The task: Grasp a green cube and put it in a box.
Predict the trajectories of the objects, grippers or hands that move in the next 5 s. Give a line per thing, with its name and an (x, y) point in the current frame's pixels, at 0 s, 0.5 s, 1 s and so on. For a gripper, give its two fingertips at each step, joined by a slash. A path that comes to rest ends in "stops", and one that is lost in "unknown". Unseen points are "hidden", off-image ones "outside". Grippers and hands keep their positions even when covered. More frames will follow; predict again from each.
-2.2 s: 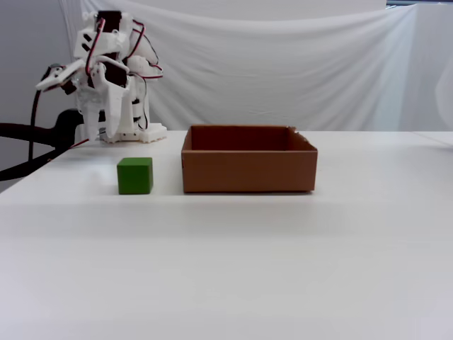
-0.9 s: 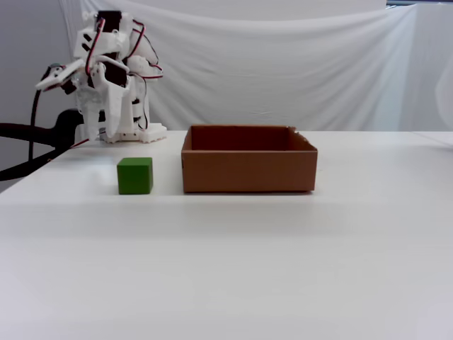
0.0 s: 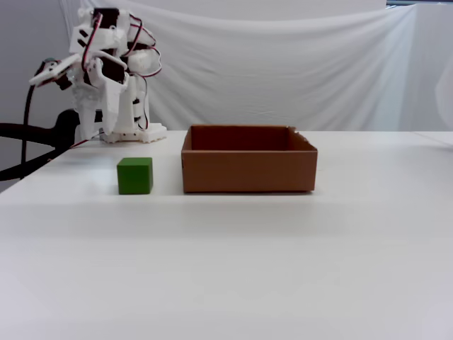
green cube: (135, 176) (135, 176) (135, 176) (135, 176) (136, 176) (136, 176) (136, 174) (138, 166) (160, 123) (210, 121) (233, 135)
white robot gripper: (88, 140)/(108, 135) (85, 137)/(115, 133) (95, 145)/(131, 143) (110, 154)/(150, 152) (117, 168)/(159, 168) (119, 170)/(159, 171) (118, 169)/(156, 172) (121, 161)/(158, 164) (144, 122)/(180, 122) (193, 121)/(227, 119) (216, 134)/(248, 134)

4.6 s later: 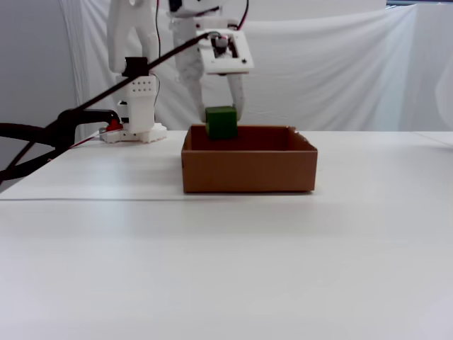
green cube: (222, 123) (236, 138) (244, 150) (245, 154) stops
white robot gripper: (204, 123)/(238, 120) (219, 137)/(251, 137) (226, 148)/(257, 148) (225, 138)/(258, 138) (199, 132)/(231, 132) (157, 136)/(185, 135) (116, 141)/(139, 139) (100, 143)/(120, 139) stops

